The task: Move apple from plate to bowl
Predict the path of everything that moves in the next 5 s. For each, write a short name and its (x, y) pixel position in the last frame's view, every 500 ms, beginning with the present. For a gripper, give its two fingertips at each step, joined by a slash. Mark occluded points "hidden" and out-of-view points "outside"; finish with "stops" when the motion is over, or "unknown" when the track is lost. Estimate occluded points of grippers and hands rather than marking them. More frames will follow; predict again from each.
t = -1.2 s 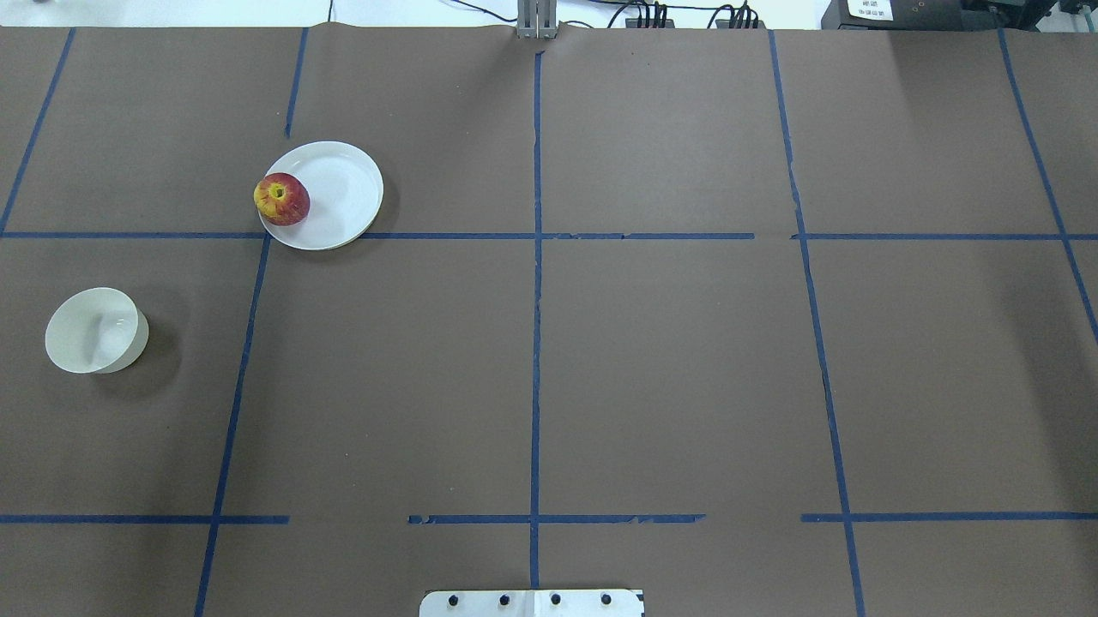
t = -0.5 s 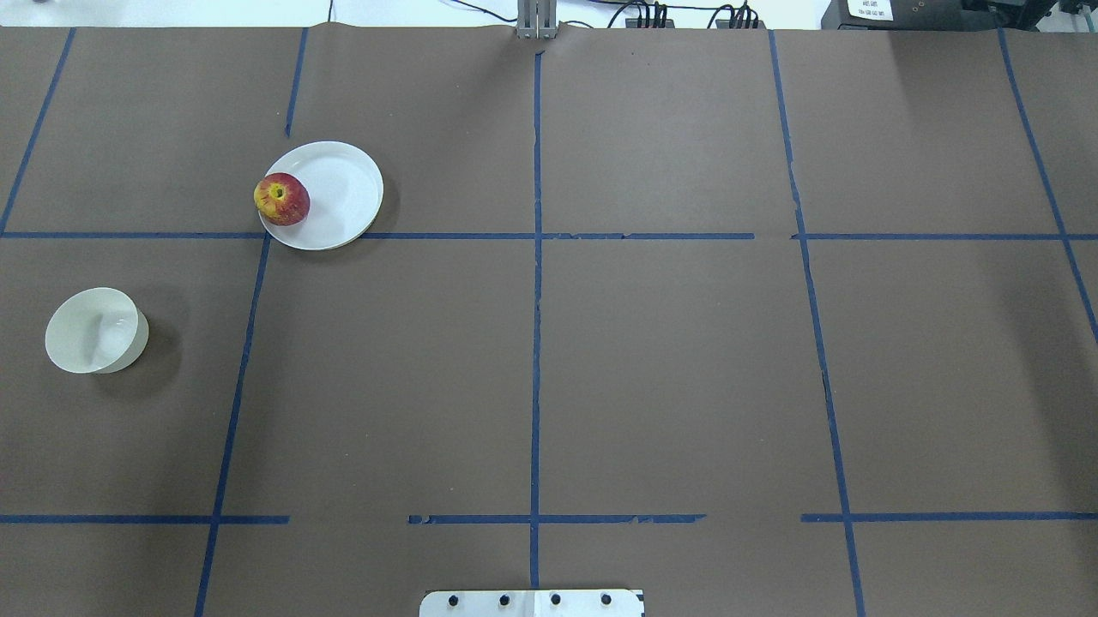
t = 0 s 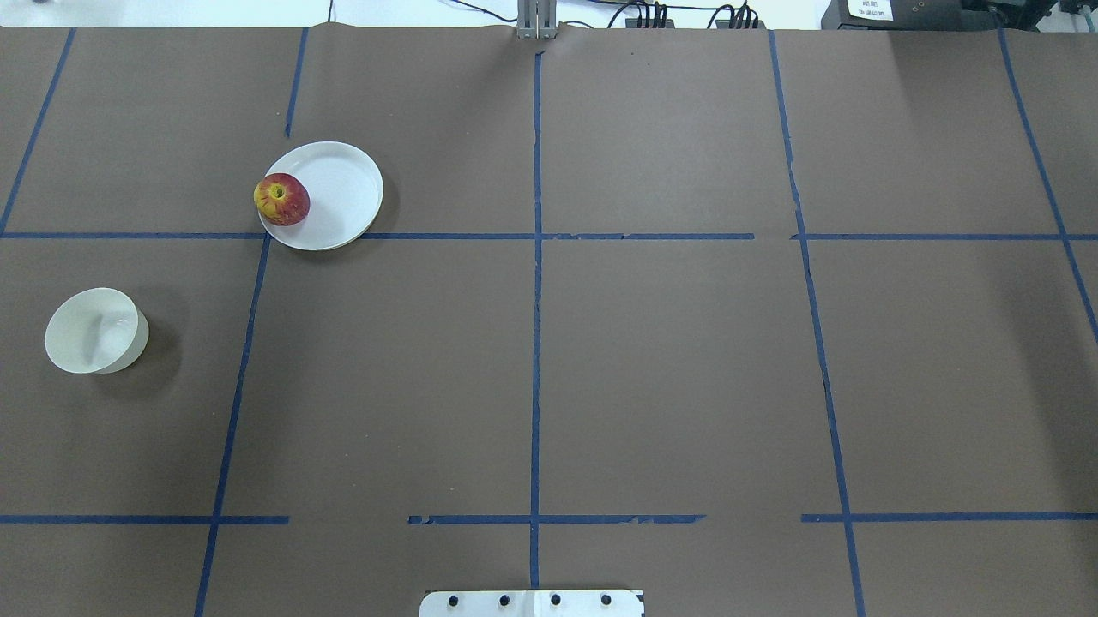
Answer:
red and yellow apple: (281, 199) (281, 199) (281, 199) (281, 199) (281, 199) (281, 199) (281, 197) (259, 169) (176, 140) (28, 214) (24, 260)
robot's left gripper: outside outside/(32, 161) (163, 180)/(227, 172) (226, 176)/(285, 167) (250, 195)/(308, 186) (257, 205)/(314, 197) (264, 208)/(312, 202) (257, 181)/(301, 174) (161, 142)/(215, 138) outside/(46, 218) outside/(14, 266)

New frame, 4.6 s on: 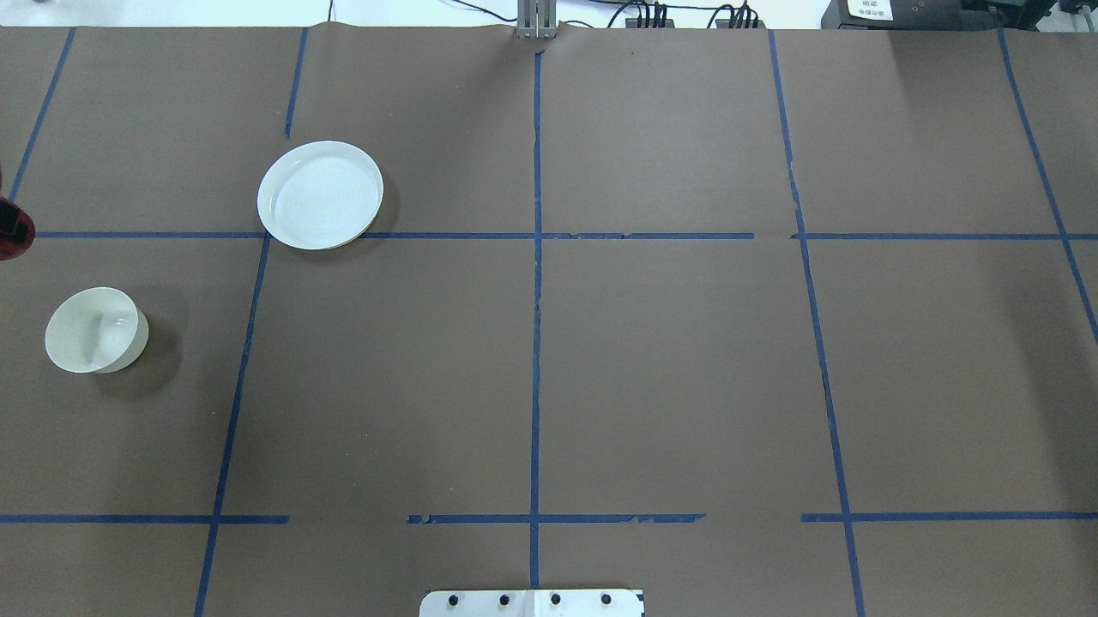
red and yellow apple: (0, 230) (29, 268) (59, 306) (79, 325) (86, 334) (99, 336) stops
robot's left gripper: outside/(26, 235) outside/(25, 271) (38, 313)/(86, 308) (61, 328)/(108, 324) (69, 337)/(117, 333) (57, 338)/(120, 333) (55, 333)/(118, 328) outside/(10, 297) outside outside outside

